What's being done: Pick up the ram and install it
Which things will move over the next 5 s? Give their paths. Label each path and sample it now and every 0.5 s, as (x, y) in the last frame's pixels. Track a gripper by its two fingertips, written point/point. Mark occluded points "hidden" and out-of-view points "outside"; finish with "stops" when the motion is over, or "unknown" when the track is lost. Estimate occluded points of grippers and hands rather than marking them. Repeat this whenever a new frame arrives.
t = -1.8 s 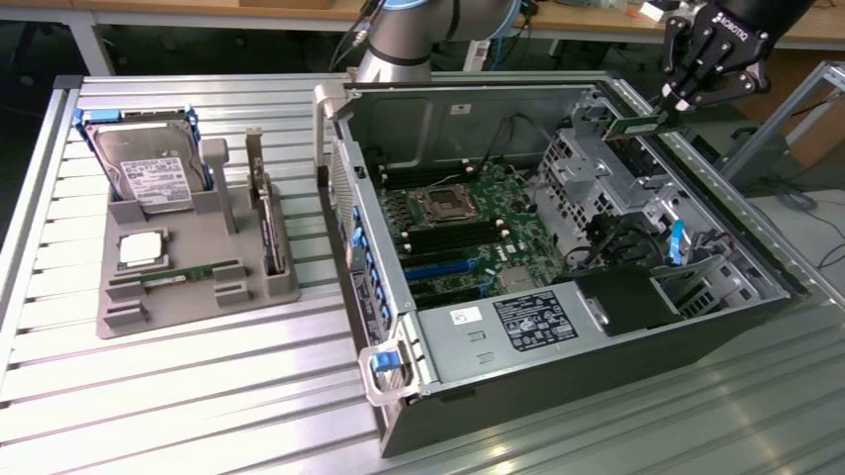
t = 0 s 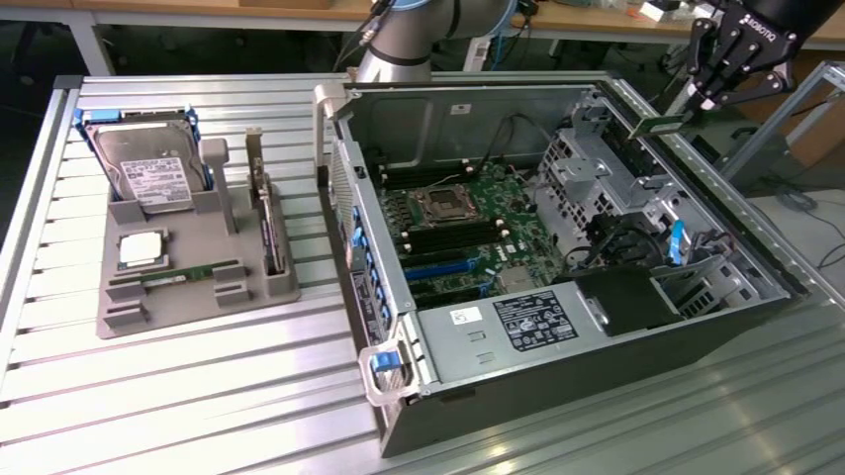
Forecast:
green RAM stick: (677, 123) (661, 123) (629, 125) (620, 126) (617, 127) (605, 130) (598, 133) (594, 136) (592, 138) stops
gripper: (694, 116)/(695, 117) (678, 117)/(679, 118) (637, 120)/(638, 121) (627, 120)/(628, 121) (627, 120)/(628, 121) (618, 124)/(619, 126) (608, 129)/(609, 131) (604, 132)/(605, 133) (601, 135)/(602, 136) stops

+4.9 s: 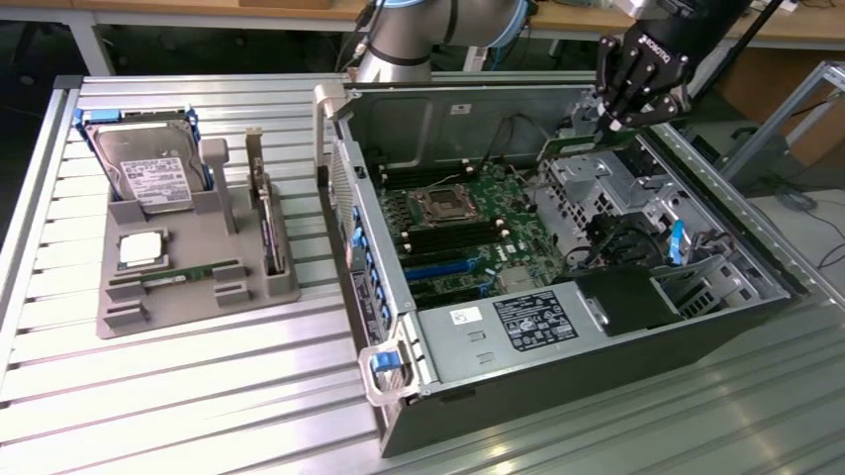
green RAM stick: (589, 142) (588, 144) (585, 146) (584, 148) (582, 151) (580, 154) (576, 159) (569, 164) (560, 168) (554, 171) (551, 174)
gripper: (598, 138)/(599, 139) (597, 140)/(598, 141) (596, 142)/(597, 143) (595, 144)/(596, 145) (593, 147)/(594, 148) (592, 150)/(593, 151) (589, 155)/(590, 156) (582, 160)/(584, 161) (573, 163)/(574, 164) (565, 166)/(566, 167) (562, 168)/(563, 169)

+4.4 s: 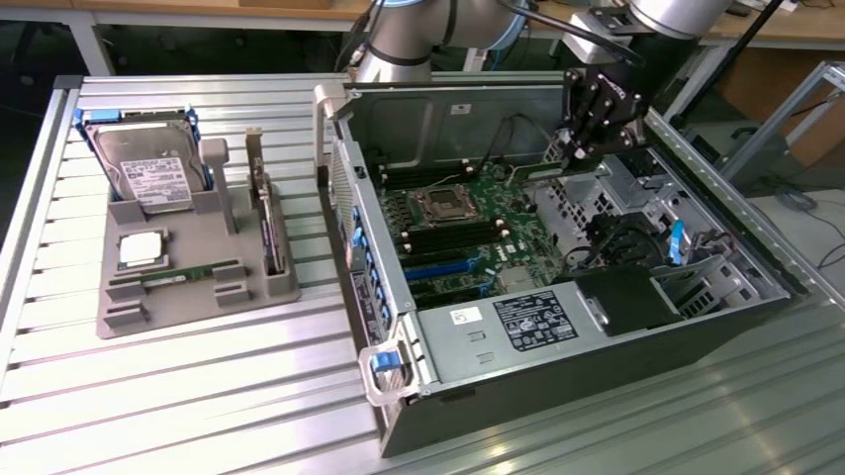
green RAM stick: (554, 170) (551, 173) (549, 175) (547, 177) (545, 179) (544, 182) (542, 185) (541, 188) (539, 191) (537, 193) (535, 197)
gripper: (566, 166)/(567, 167) (562, 168)/(563, 169) (560, 169)/(562, 171) (559, 172)/(559, 173) (556, 175)/(557, 176) (555, 178)/(556, 179) (553, 182)/(553, 183) (551, 185)/(552, 186) (549, 188)/(550, 189) (548, 190)/(549, 192) (547, 194)/(547, 196)

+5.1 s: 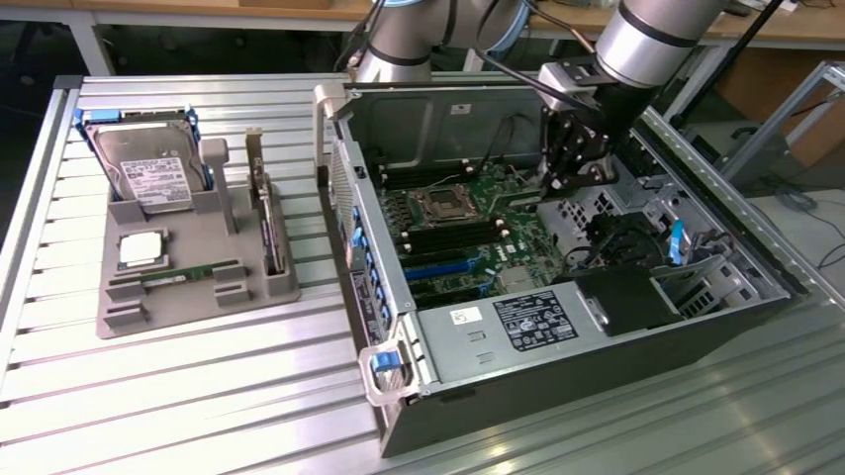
green RAM stick: (535, 198) (533, 200) (530, 203) (526, 205) (522, 208) (520, 208) (515, 212) (509, 215) (501, 218) (492, 220) (477, 225)
gripper: (546, 195)/(547, 196) (545, 198)/(545, 200) (543, 202)/(543, 203) (536, 205)/(537, 206) (533, 206)/(533, 207) (531, 208)/(532, 209) (529, 210)/(530, 212) (522, 213)/(522, 214) (511, 215)/(512, 216) (502, 217)/(503, 218) (487, 222)/(487, 223)

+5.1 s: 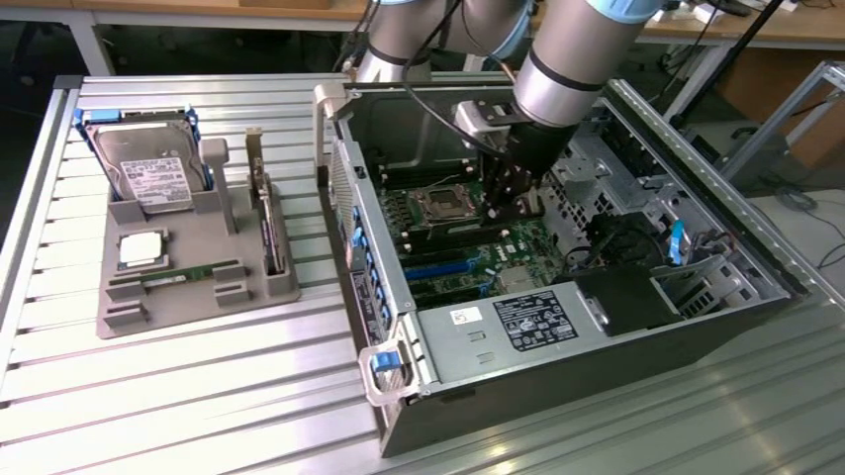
green RAM stick: (474, 226) (467, 228) (463, 231) (459, 232) (458, 233) stops
gripper: (485, 223)/(486, 224) (479, 227)/(480, 228) (474, 231)/(475, 232) (473, 231)/(473, 232) (469, 233)/(470, 235) (468, 234)/(469, 235) (470, 234)/(471, 235) (470, 235)/(471, 236) (470, 236)/(470, 238) (472, 226)/(474, 232) (481, 223)/(481, 223)

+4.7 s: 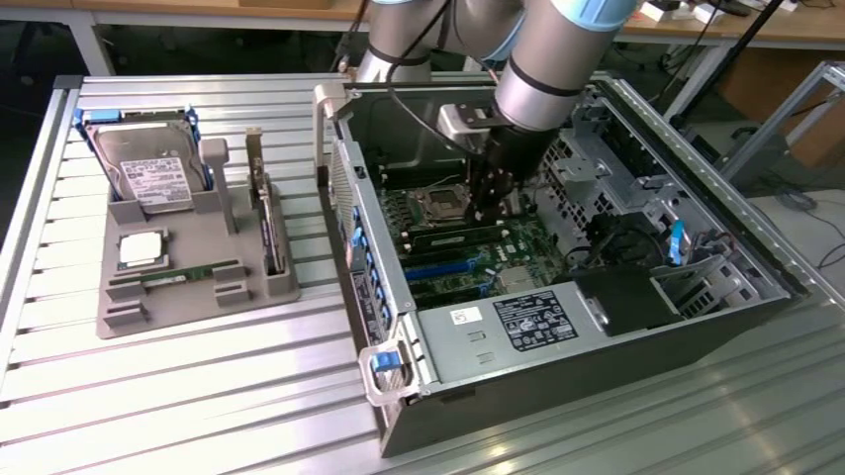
gripper: (473, 222)/(475, 227) (494, 221)/(494, 221) (520, 219)/(520, 219) (543, 211)/(543, 211) (554, 189)/(554, 189) (553, 189)/(554, 189) (551, 189)/(551, 190) (530, 196)/(530, 196) (521, 209)/(521, 209) (513, 219)/(513, 219) (507, 226)/(507, 226)

